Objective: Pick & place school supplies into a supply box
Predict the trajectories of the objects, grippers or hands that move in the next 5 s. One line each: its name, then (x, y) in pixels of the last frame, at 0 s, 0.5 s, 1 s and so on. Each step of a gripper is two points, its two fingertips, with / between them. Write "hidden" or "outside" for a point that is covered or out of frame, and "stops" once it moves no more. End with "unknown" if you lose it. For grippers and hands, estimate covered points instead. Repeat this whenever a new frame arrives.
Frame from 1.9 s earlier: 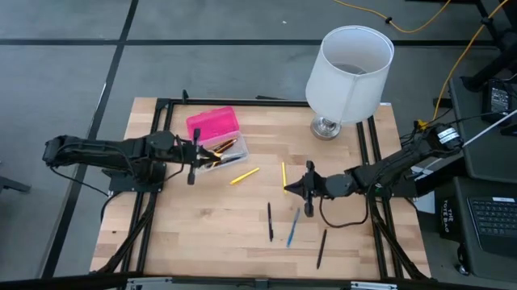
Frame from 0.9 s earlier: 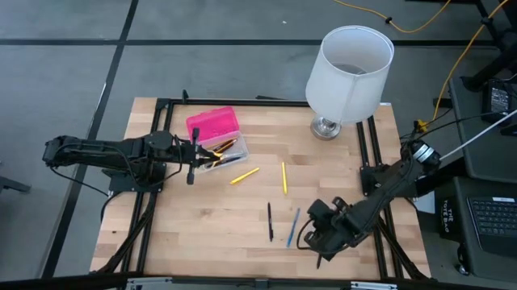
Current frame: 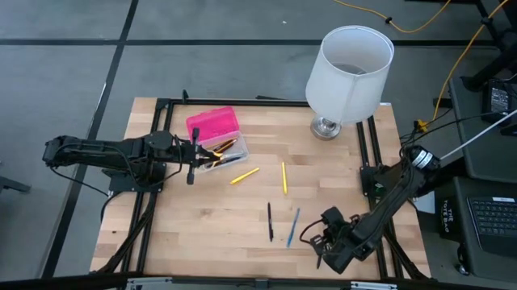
black pen: (322, 249) (322, 249) (322, 249) hidden hidden hidden hidden hidden (334, 202) (320, 191) (296, 186)
robot's right gripper: (328, 233)/(329, 233) (330, 233)/(331, 232) (326, 237)/(333, 236) (319, 242)/(327, 241) (321, 245)/(329, 245) (321, 244)/(329, 244) (323, 242)/(324, 242) (330, 230)/(332, 229) (332, 204)/(334, 203) (317, 187)/(318, 185) (288, 184)/(288, 182)

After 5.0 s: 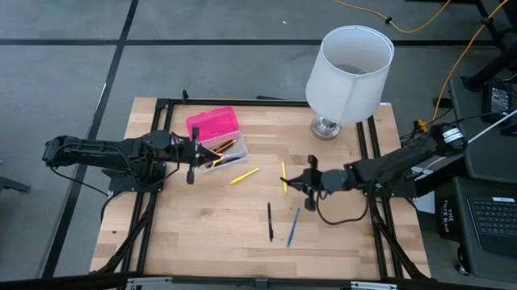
black pen: (296, 186) (288, 166) (281, 161) (261, 160) (242, 160) (241, 158) (239, 158) (239, 158) (234, 157) (226, 157) (224, 159)
robot's left gripper: (220, 157)/(220, 157) (220, 158)/(220, 158) (222, 153)/(222, 156) (236, 148)/(236, 158) (242, 157)/(241, 167) (242, 155)/(241, 164) (242, 155)/(241, 163) (242, 156)/(241, 157) (238, 155)/(238, 156) (229, 150)/(229, 151) (229, 145)/(229, 146)
robot's right gripper: (288, 184)/(288, 182) (278, 164)/(278, 163) (268, 160)/(268, 159) (251, 161)/(250, 160) (244, 162)/(244, 160) (242, 160)/(241, 159) (240, 158)/(240, 156) (240, 159)/(240, 156) (245, 156)/(244, 151) (260, 148)/(260, 148) (268, 155)/(268, 155)

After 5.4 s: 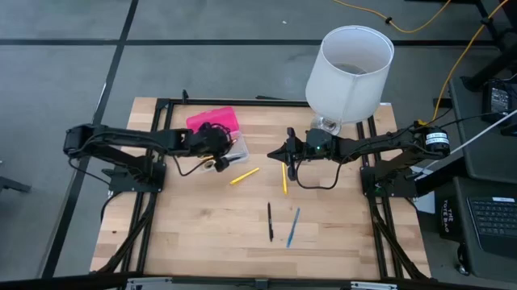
robot's left gripper: (229, 145)/(229, 146) (226, 151)/(227, 152) (226, 150)/(227, 153) (227, 152)/(227, 154) (228, 160)/(228, 160) (229, 178)/(229, 178) stops
robot's right gripper: (268, 155)/(268, 155) (268, 156)/(268, 155) (268, 156)/(268, 155) (268, 156)/(268, 155) (271, 160)/(271, 159) (275, 172)/(275, 172) (285, 181)/(285, 181) (289, 176)/(289, 176) (287, 175)/(287, 175) stops

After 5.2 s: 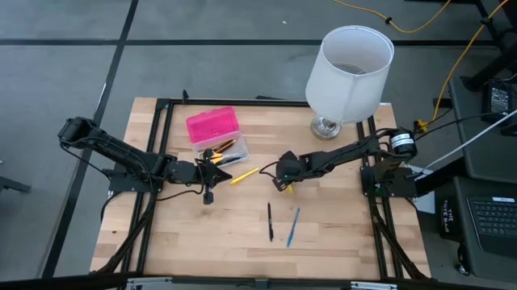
yellow pen: (286, 178) (288, 177) (290, 176) (290, 175) (280, 167) (276, 162) (272, 159) (272, 159) (270, 161) stops
robot's left gripper: (232, 177)/(232, 177) (232, 177)/(232, 177) (232, 177)/(232, 177) (232, 177)/(232, 177) (232, 177)/(232, 177) (233, 175)/(233, 175) (240, 156)/(241, 163) (257, 155)/(258, 164) (267, 155)/(268, 165) stops
robot's right gripper: (283, 176)/(287, 173) (288, 175)/(291, 172) (290, 173)/(290, 172) (287, 175)/(287, 174) (277, 167)/(278, 166) (272, 167)/(272, 166) (270, 158)/(270, 156) (269, 158)/(269, 157) (268, 161)/(268, 160) stops

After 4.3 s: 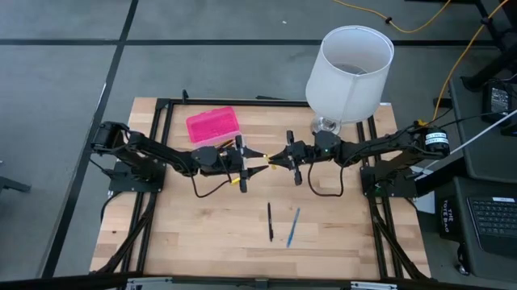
yellow pen: (270, 162) (269, 163) (267, 164) (265, 164) (263, 165) (244, 158) (225, 151) (221, 148) (220, 148) stops
robot's left gripper: (267, 156)/(268, 165) (267, 153)/(268, 161) (268, 161)/(268, 166) (268, 163)/(268, 164) (263, 165)/(263, 166) (247, 155)/(247, 156) (233, 147)/(234, 148) (223, 143)/(223, 144) (216, 142)/(217, 142) stops
robot's right gripper: (268, 161)/(268, 160) (268, 163)/(268, 162) (268, 164)/(268, 162) (268, 165)/(268, 161) (269, 162)/(268, 156) (269, 155)/(269, 148) (269, 152)/(269, 152) stops

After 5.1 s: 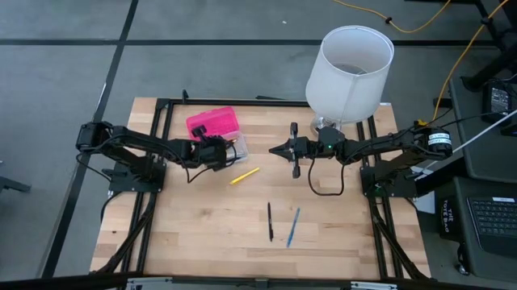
robot's left gripper: (217, 140)/(218, 142) (223, 141)/(224, 143) (234, 150)/(235, 153) (236, 160)/(236, 162) (229, 178)/(229, 179) (226, 181)/(226, 182) (227, 187)/(227, 188) stops
robot's right gripper: (269, 150)/(269, 150) (269, 151)/(269, 150) (269, 151)/(269, 149) (269, 153)/(269, 151) (269, 161)/(269, 160) (279, 182)/(279, 181) (288, 215)/(288, 215) (296, 221)/(296, 220) (291, 219)/(291, 217) (298, 224)/(294, 216) (300, 221)/(296, 214)

